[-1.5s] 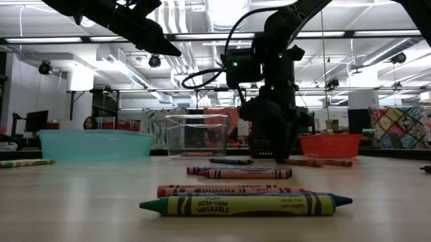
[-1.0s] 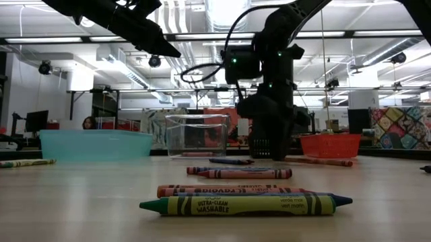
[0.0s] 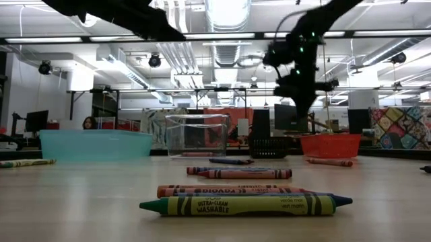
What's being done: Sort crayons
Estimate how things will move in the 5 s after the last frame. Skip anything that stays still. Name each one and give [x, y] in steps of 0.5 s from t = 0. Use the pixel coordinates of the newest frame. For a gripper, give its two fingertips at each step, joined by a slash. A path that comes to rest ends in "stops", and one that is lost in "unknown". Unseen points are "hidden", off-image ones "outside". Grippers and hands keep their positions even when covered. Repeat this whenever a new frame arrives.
orange crayon: [312, 121] [314, 129] [316, 136] [317, 142] hidden hidden hidden hidden hidden hidden hidden
robot's left gripper: [180, 38]/[184, 38] [174, 18]/[180, 20] [174, 26]/[179, 27] [178, 36]/[184, 36] [180, 54]/[185, 54] [139, 82]/[143, 79] [60, 102]/[66, 102] outside/[7, 100] [10, 99]/[20, 101] [87, 87]/[91, 78] [164, 35]/[163, 28]
robot's right gripper: [302, 119]/[302, 119] [313, 133]/[313, 133] [315, 138]/[316, 138] [313, 138]/[315, 138] [302, 117]/[305, 117] [277, 93]/[278, 93] [277, 97]/[278, 97] [276, 95]/[278, 95] [274, 93]/[275, 93] [270, 84]/[271, 85] [279, 81]/[279, 82]

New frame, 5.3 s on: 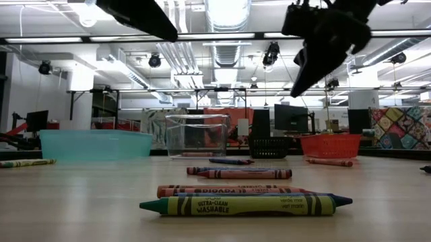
robot's left gripper: [175, 39]/[174, 36] [221, 95]/[219, 102] [230, 137]/[226, 145] [227, 151]/[222, 158] [227, 154]/[222, 161] [225, 157]/[218, 163] [224, 155]/[219, 161] [224, 155]/[219, 161] [226, 149]/[224, 152] [224, 148]/[224, 148] [227, 146]/[227, 146]
robot's right gripper: [294, 96]/[293, 96] [297, 97]/[296, 98] [284, 87]/[283, 88] [271, 77]/[271, 78] stops

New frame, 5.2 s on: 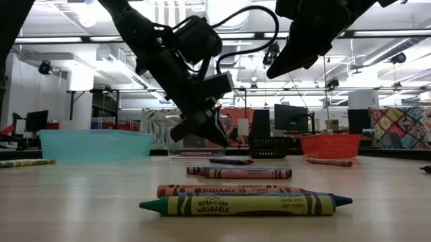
dark red crayon: [236, 161] [236, 161] [236, 161] [237, 161] [241, 161] [247, 160] stops
robot's left gripper: [228, 145]/[228, 145] [228, 151]/[228, 151] [222, 157]/[222, 157] [228, 152]/[228, 152] [224, 158]/[224, 158] [227, 150]/[227, 150] [224, 153]/[220, 158] [222, 157]/[216, 163] [217, 154]/[213, 158] [220, 155]/[216, 159] [220, 158]/[217, 162]

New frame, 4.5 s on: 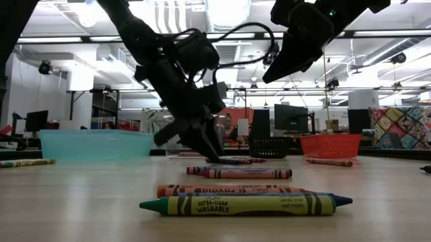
dark blue crayon: [225, 161] [223, 161] [222, 161] [220, 161] [218, 156] [217, 144] [185, 120] [145, 94] [110, 129] hidden hidden
robot's left gripper: [220, 155]/[216, 159] [220, 158]/[217, 162] [218, 158]/[215, 161] [216, 161]/[212, 165] [213, 164]/[213, 164] [208, 145]/[208, 145] [185, 120]/[185, 120] [142, 94]/[142, 94] [105, 128]/[105, 128] [103, 142]/[103, 142] [103, 143]/[104, 143]

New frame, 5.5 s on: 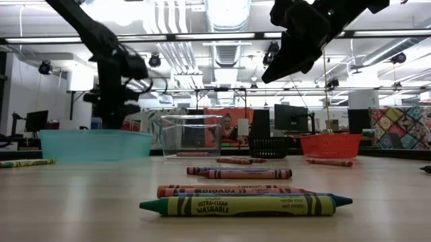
red-orange crayon: [329, 162] [329, 162] [329, 162] [329, 162] [329, 162] [328, 162] [277, 116] [226, 71] [203, 75] [197, 104] [196, 123]
robot's left gripper: [111, 131]/[116, 133] [154, 81]/[158, 80] [167, 58]/[170, 56] [168, 57]/[170, 55] [167, 57]/[170, 55] [174, 53]/[178, 50] [175, 54]/[179, 51] [180, 32]/[183, 29] [169, 12]/[172, 8] stops
robot's right gripper: [263, 80]/[264, 81] [257, 70]/[259, 72] [314, 122]/[315, 123] [317, 145]/[320, 144] [321, 169]/[325, 167] [320, 166]/[321, 166] [283, 108]/[283, 108] [219, 61]/[219, 61] [198, 72]/[198, 72] [193, 100]/[193, 100] [195, 124]/[195, 124]

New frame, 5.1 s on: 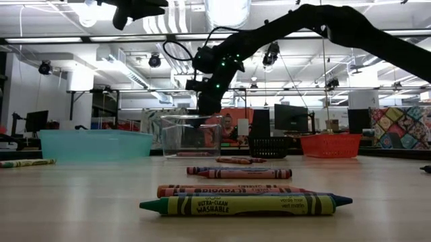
red-orange crayon: [196, 126] [196, 127] [197, 138] [186, 155] stops
robot's left gripper: [164, 11]/[167, 5] [157, 14]/[160, 8] [158, 16]/[161, 10] [155, 32]/[158, 27] [152, 50]/[155, 43] [115, 94]/[121, 88] [52, 125]/[60, 126] [44, 141]/[51, 145] [41, 150]/[46, 154] [43, 158]/[49, 161] [44, 155]/[49, 158]
robot's right gripper: [195, 125]/[195, 125] [195, 126]/[195, 126] [195, 126]/[195, 125] [199, 104]/[200, 103] [224, 67]/[224, 69] [231, 47]/[231, 50] [229, 44]/[228, 47] [229, 46]/[228, 49] [232, 55]/[231, 58] stops

